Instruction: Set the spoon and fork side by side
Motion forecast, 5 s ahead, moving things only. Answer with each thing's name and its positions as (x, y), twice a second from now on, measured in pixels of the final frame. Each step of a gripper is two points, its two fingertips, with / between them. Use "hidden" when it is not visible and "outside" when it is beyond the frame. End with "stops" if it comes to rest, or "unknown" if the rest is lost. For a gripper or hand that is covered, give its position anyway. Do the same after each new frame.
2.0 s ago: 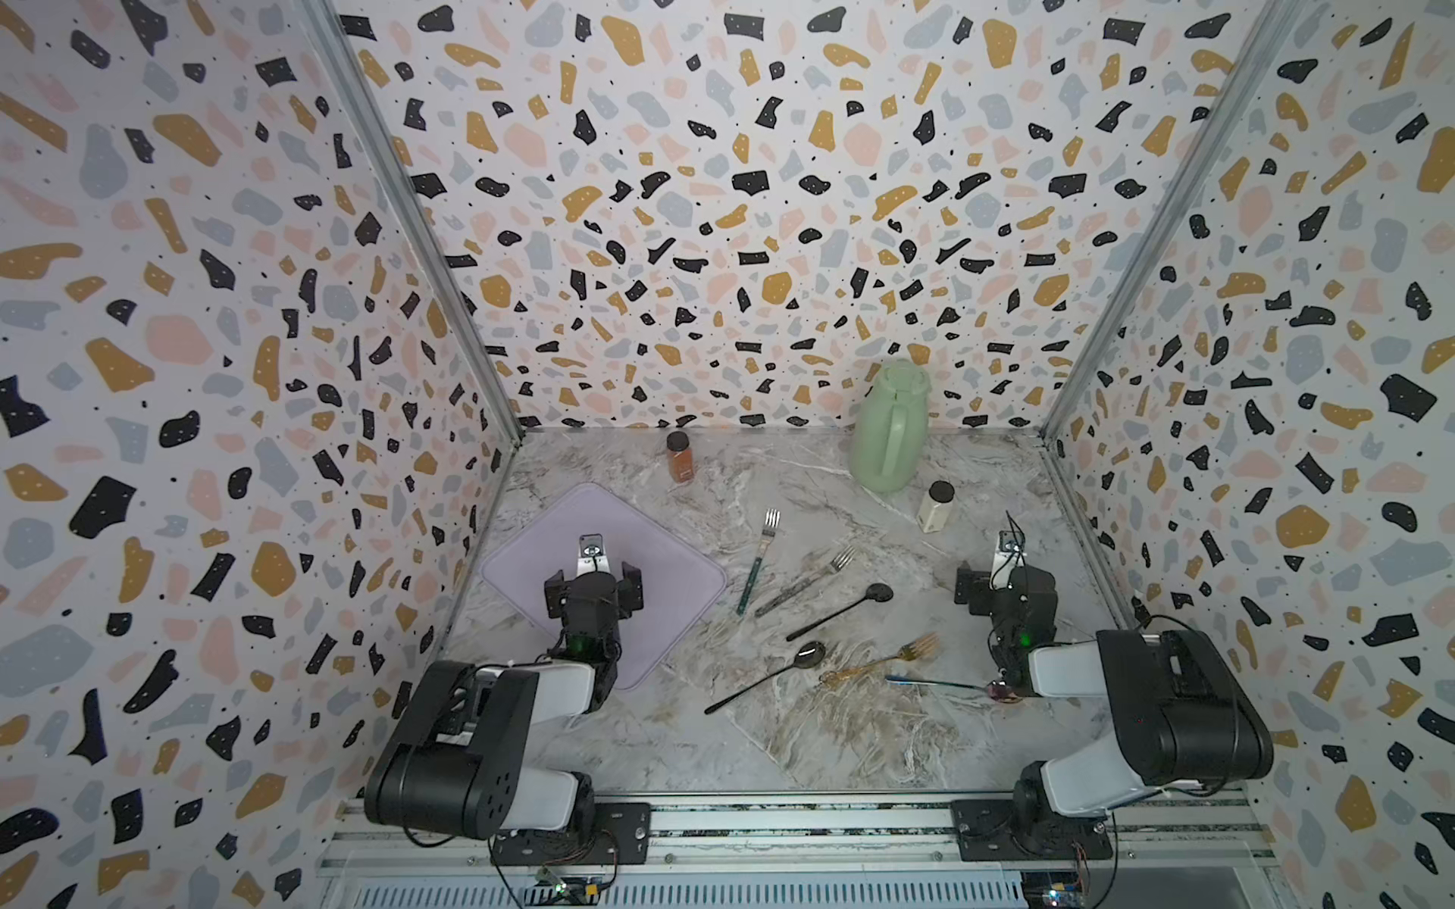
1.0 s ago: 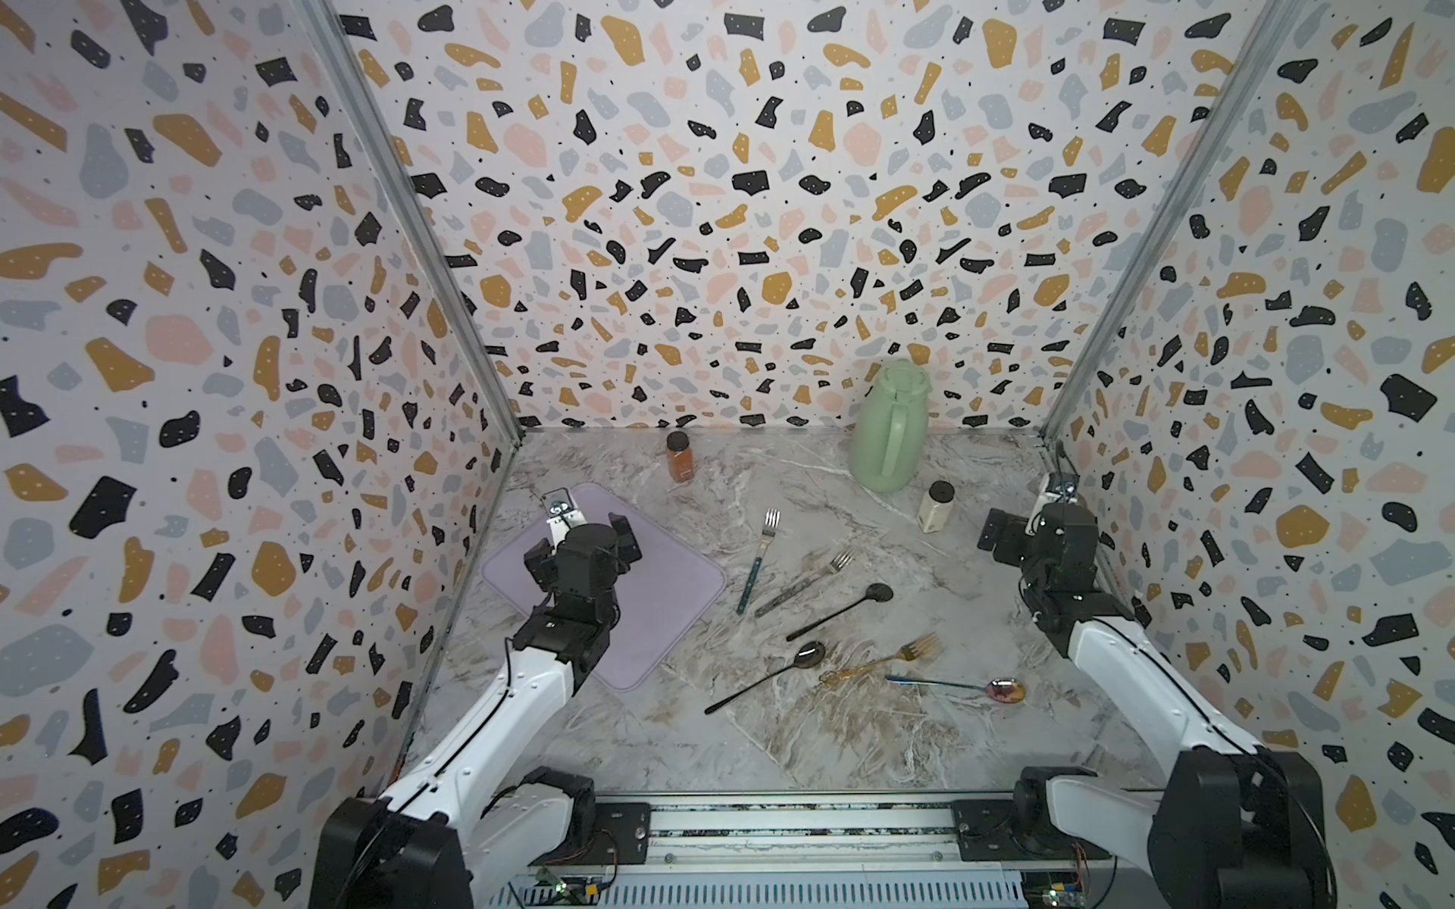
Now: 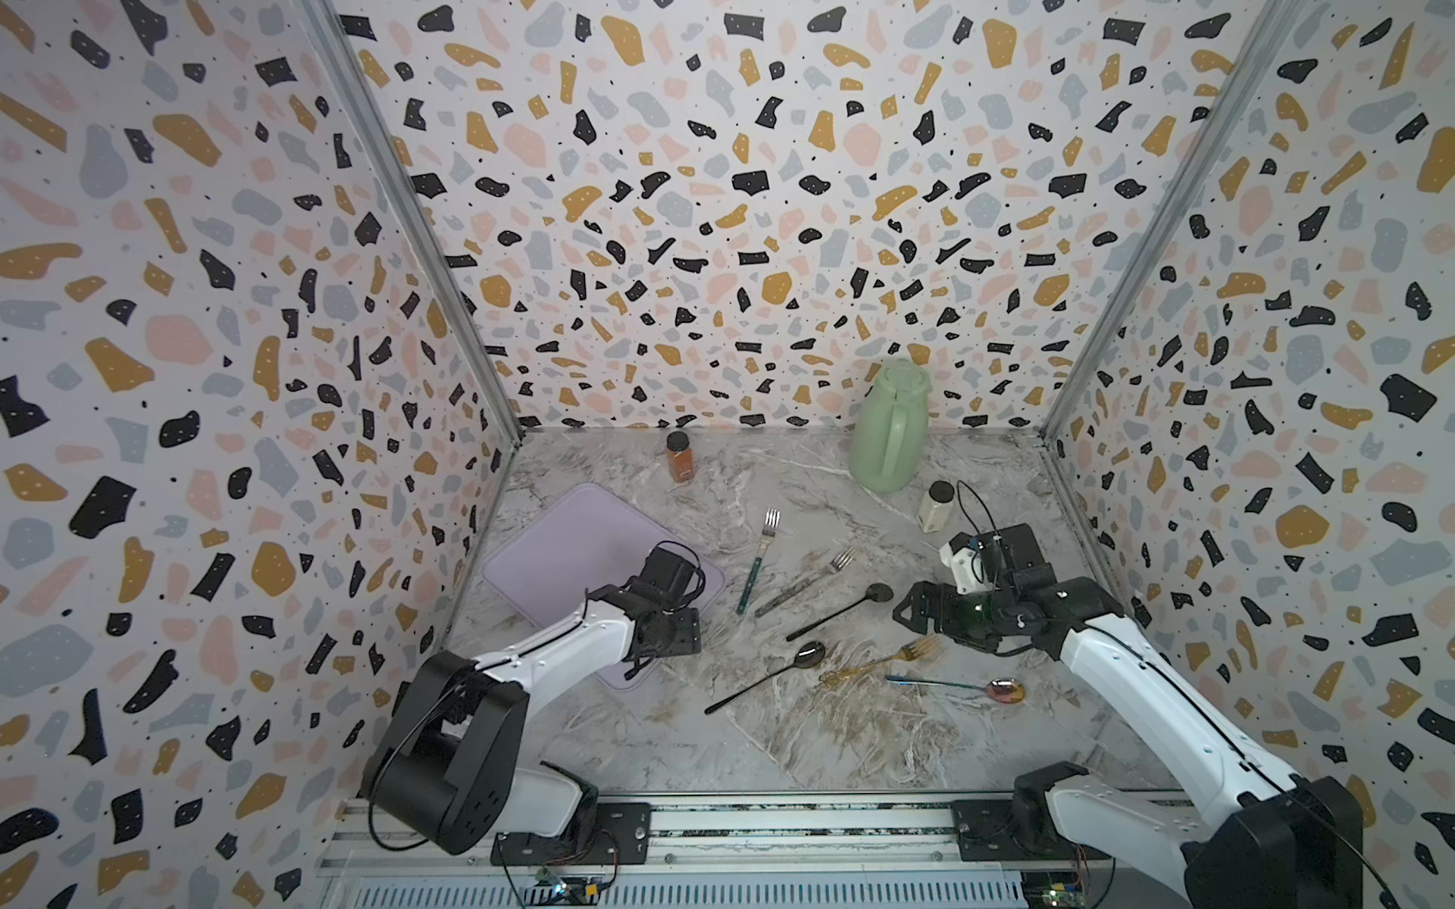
lavender tray: (603, 582) (603, 582) (612, 584) (639, 611) (655, 604) (684, 593) (734, 587) (768, 585) (787, 584) stops
silver fork: (803, 584) (803, 584) (803, 584) (803, 584) (807, 584) (821, 586) (847, 581) (878, 579) (898, 580) stops
green-handled fork: (757, 564) (757, 564) (757, 564) (757, 564) (764, 561) hidden (848, 554) (869, 550) (885, 548) stops
matte black spoon: (841, 611) (841, 611) (841, 611) (841, 611) (841, 611) (843, 614) (862, 629) (887, 636) (901, 643) stops
robot's left gripper: (646, 643)/(690, 637) (679, 640)/(704, 639) (709, 625)/(719, 625) (745, 611)/(748, 611) (759, 604)/(761, 604) (792, 595)/(793, 595) (838, 587)/(839, 587) (874, 576)/(875, 576) (891, 580)/(895, 579) (813, 581)/(836, 584) (745, 624)/(768, 628)
robot's right gripper: (894, 615)/(940, 629) (885, 622)/(931, 634) (886, 623)/(932, 635) (888, 624)/(934, 635) (889, 624)/(936, 636) (905, 616)/(953, 632) (919, 617)/(964, 636) (933, 619)/(978, 637) (941, 596)/(973, 610) (926, 582)/(944, 588) (899, 598)/(920, 601)

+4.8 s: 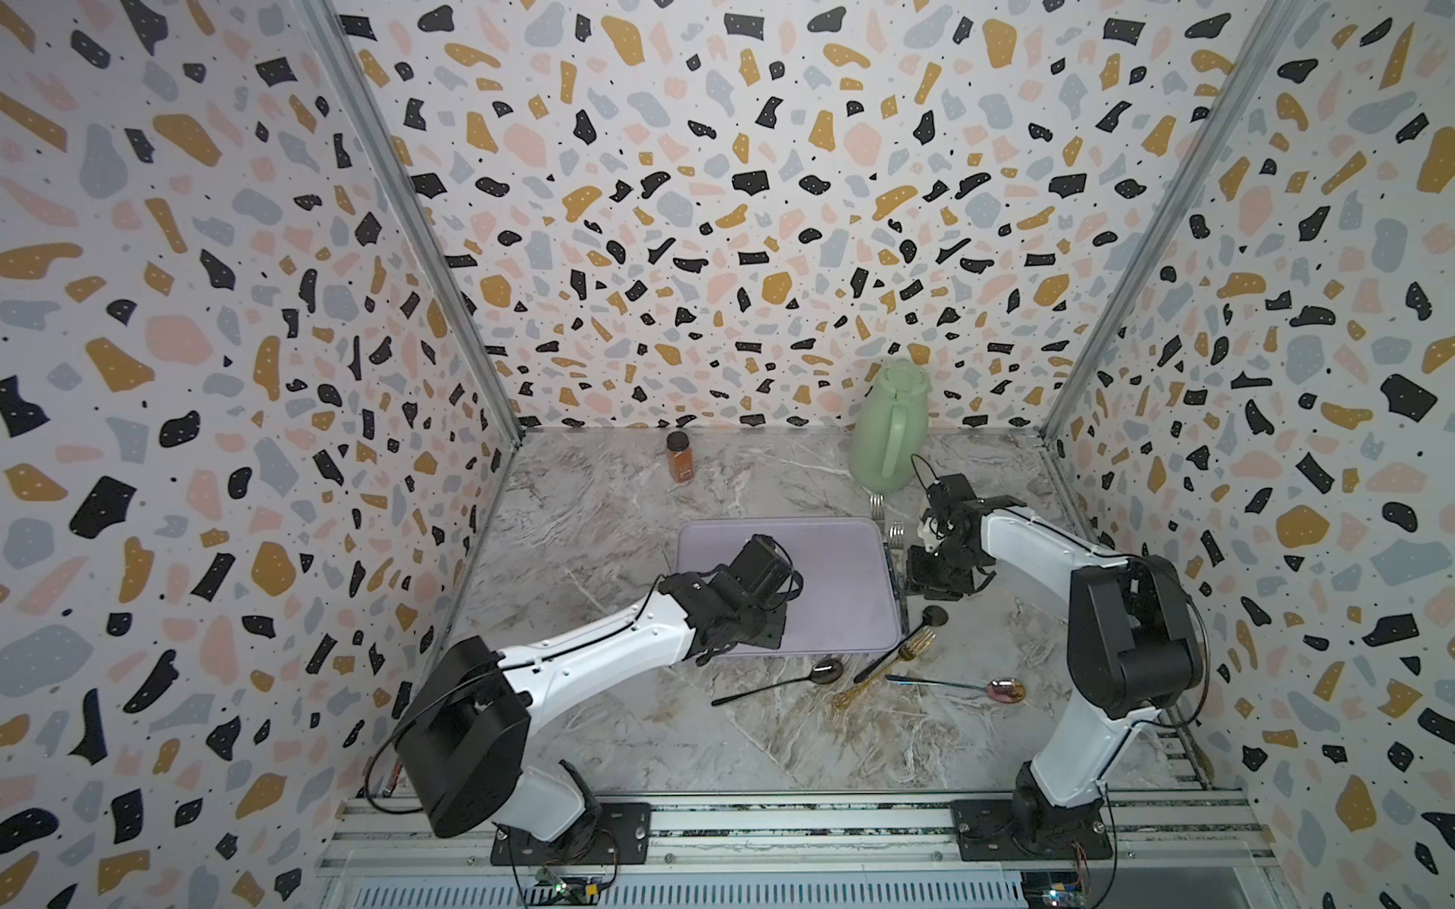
silver fork: (900, 582) (900, 582) (904, 580) (911, 579) (919, 571) (875, 548) (784, 543) (721, 566) (702, 572) (690, 576) (688, 579)
robot's left gripper: (755, 618)/(779, 623) (741, 622)/(764, 627) (738, 626)/(762, 631) (737, 629)/(760, 633) (734, 627)/(757, 632) (674, 610)/(701, 610) (634, 625)/(662, 624) (618, 634)/(647, 632) stops
robot's right gripper: (905, 592)/(925, 596) (897, 603)/(918, 605) (907, 604)/(922, 604) (906, 609)/(923, 610) (921, 609)/(927, 609) (872, 566)/(878, 567) (779, 568)/(785, 568) (715, 591)/(721, 591) (693, 595)/(699, 596) (679, 608)/(689, 608) (694, 583)/(716, 584)

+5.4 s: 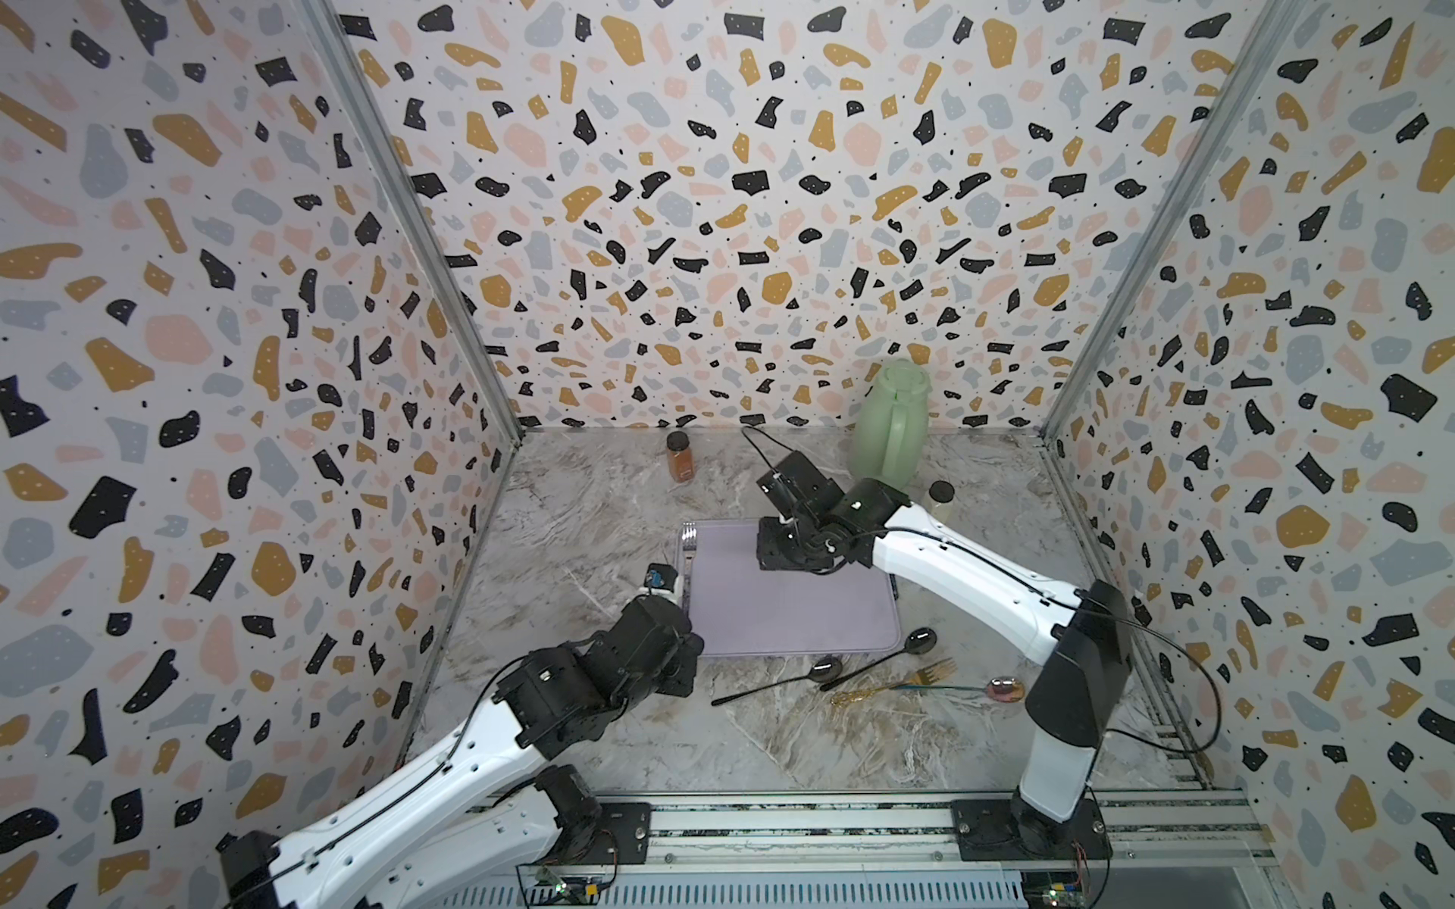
glossy black spoon: (778, 684) (778, 684) (778, 684) (778, 684) (781, 700) (757, 652) (725, 586) (712, 579) stops
robot's left gripper: (672, 642)/(699, 646) (762, 662)/(785, 680) (768, 677)/(787, 700) (781, 684)/(792, 698) (791, 698)/(793, 700) (797, 678)/(798, 679) (732, 572)/(733, 573) (714, 570)/(714, 570) (711, 575)/(712, 575) (698, 561)/(719, 561) (684, 527)/(708, 526)
robot's right gripper: (757, 553)/(782, 555) (844, 605)/(876, 601) (856, 618)/(887, 611) (861, 619)/(892, 613) (864, 619)/(894, 612) (868, 618)/(898, 612) (891, 618)/(922, 618) (905, 621)/(935, 623) (908, 625)/(936, 627) (909, 625)/(937, 627) (913, 588)/(938, 591)

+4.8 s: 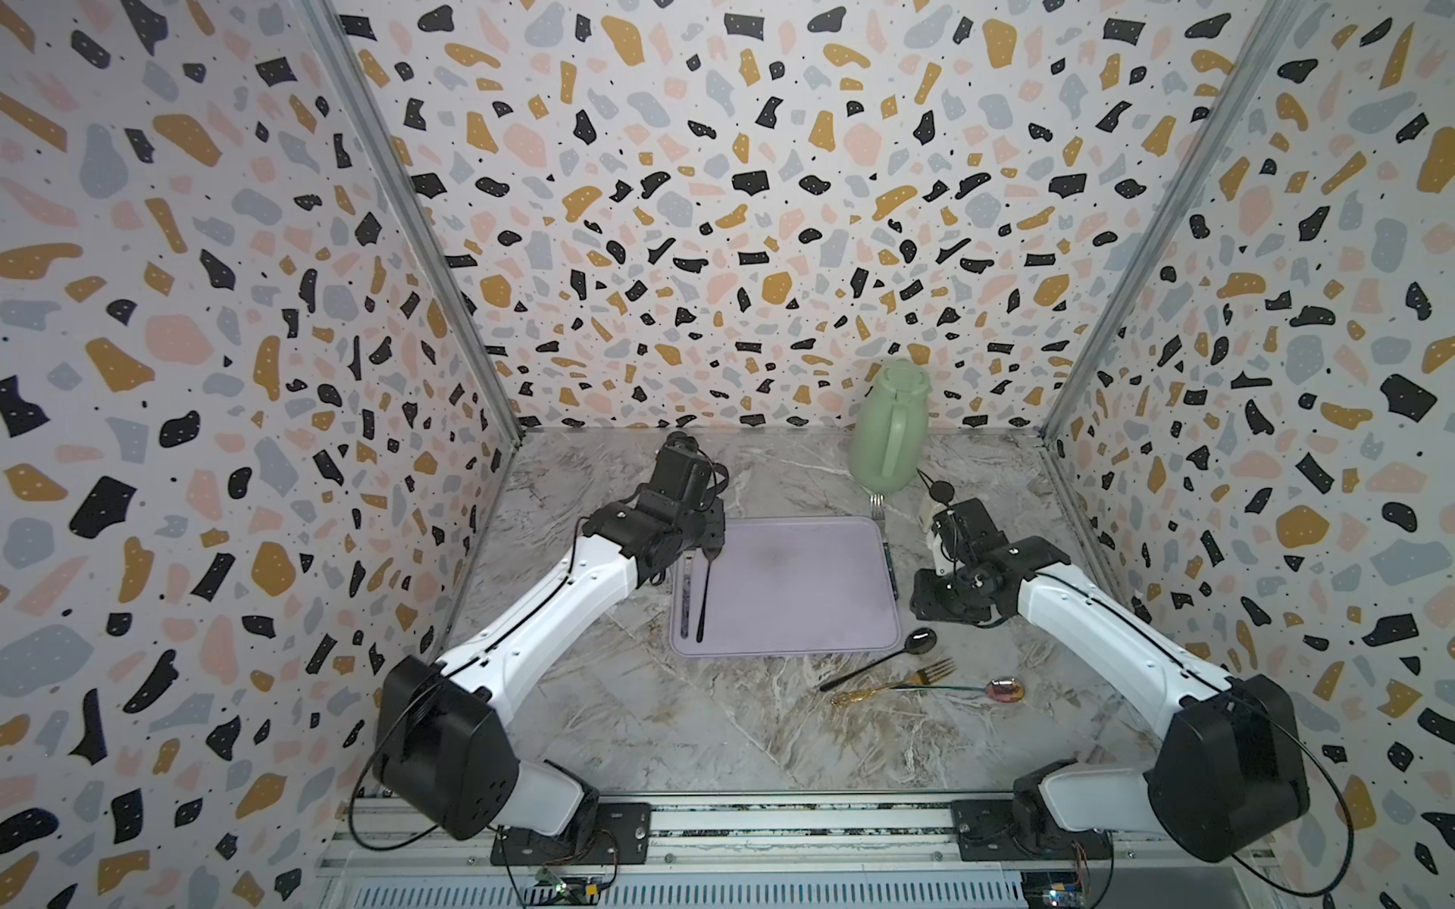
robot's left gripper: (691, 516)/(715, 515) (681, 562)/(705, 561) (684, 576)/(707, 575) (686, 574)/(712, 574) (687, 575)/(715, 575) stops
robot's right gripper: (912, 606)/(937, 608) (903, 572)/(925, 575) (892, 568)/(912, 569) (885, 571)/(907, 572) (889, 569)/(903, 570) (885, 568)/(905, 570) (883, 574)/(895, 574) (889, 567)/(904, 568) (888, 573)/(902, 574) (884, 573)/(903, 574) (899, 584)/(915, 584)

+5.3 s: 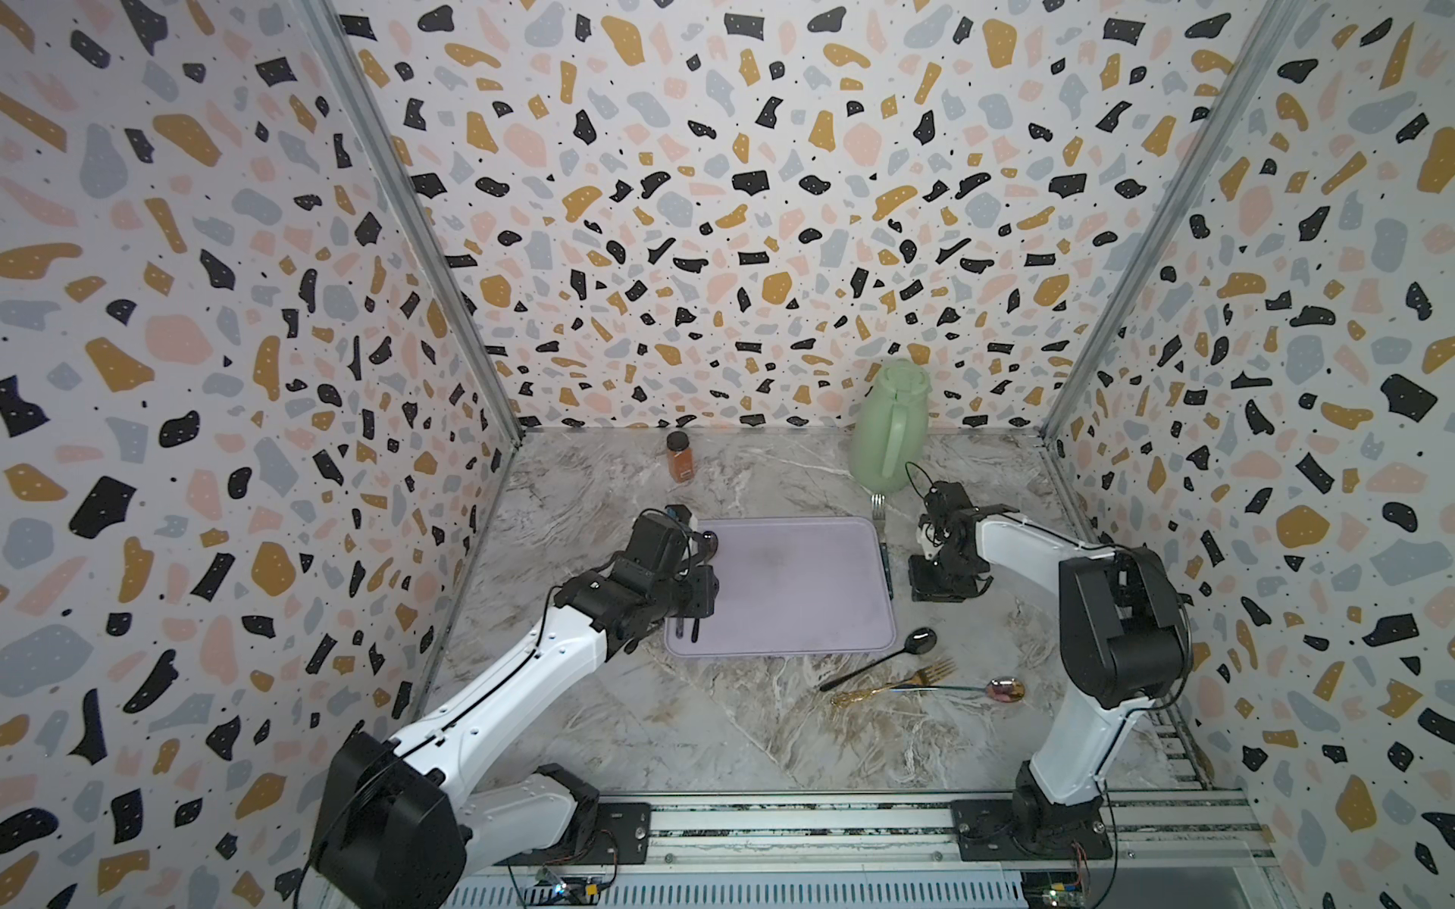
green-handled fork: (884, 548) (884, 548) (883, 548) (873, 547) (858, 546) (843, 545) (773, 562) (751, 569) stops
robot's left gripper: (690, 586)/(718, 586) (691, 587)/(718, 587) (690, 587)/(718, 587) (690, 587)/(718, 587) (689, 587)/(717, 587) (648, 582)/(680, 579) (622, 596)/(655, 590) (620, 600)/(653, 594) (649, 605)/(682, 605) (808, 642)/(833, 667) (861, 675)/(878, 705)
robot's right gripper: (911, 598)/(929, 598) (892, 571)/(914, 573) (883, 569)/(904, 571) (883, 572)/(900, 571) (902, 587)/(908, 587) (840, 571)/(846, 572) (765, 586)/(771, 586) (750, 598)/(756, 599) (758, 573)/(781, 574) (898, 561)/(925, 565) (950, 586)/(977, 592)

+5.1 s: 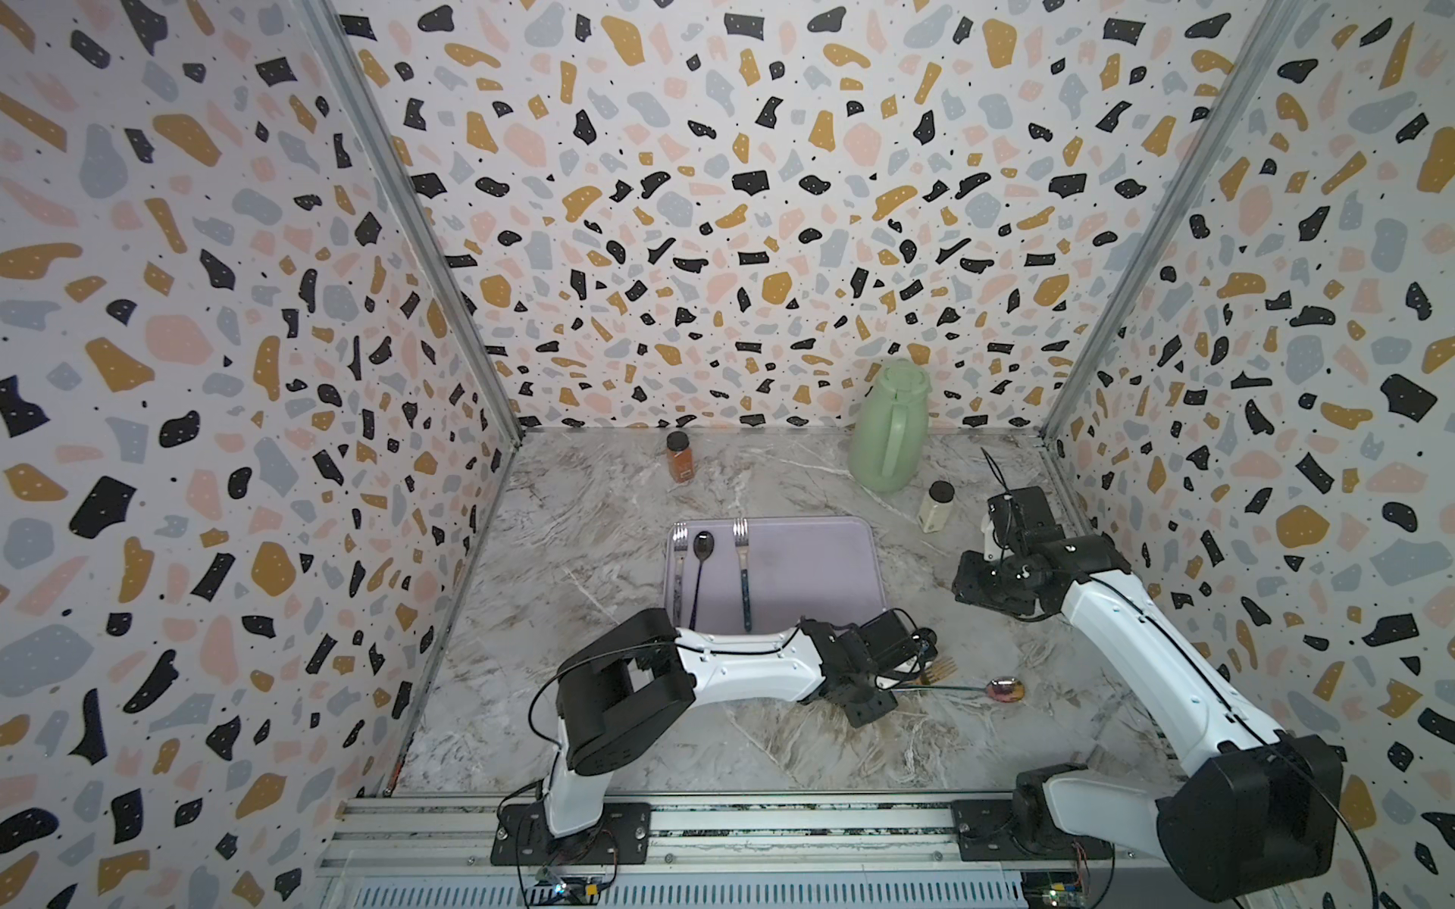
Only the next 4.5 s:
matte black spoon: (880, 659) (880, 659) (880, 659) (880, 659) (882, 663) (889, 673) (850, 582) (778, 570) (770, 576) (766, 579)
robot's left gripper: (868, 677)/(882, 707) (883, 672)/(892, 694) (874, 661)/(879, 671) (865, 664)/(873, 678) (880, 666)/(883, 671) (890, 675)/(890, 676) (861, 580)/(862, 581) (779, 567)/(780, 567) (766, 580)/(773, 579) (792, 581)/(814, 587)
robot's right gripper: (954, 586)/(980, 594) (965, 590)/(989, 599) (965, 592)/(989, 600) (965, 591)/(989, 599) (963, 591)/(987, 599) (961, 591)/(985, 599) (964, 588)/(987, 597) (964, 604)/(987, 614) (954, 629)/(977, 642) (937, 655)/(961, 668)

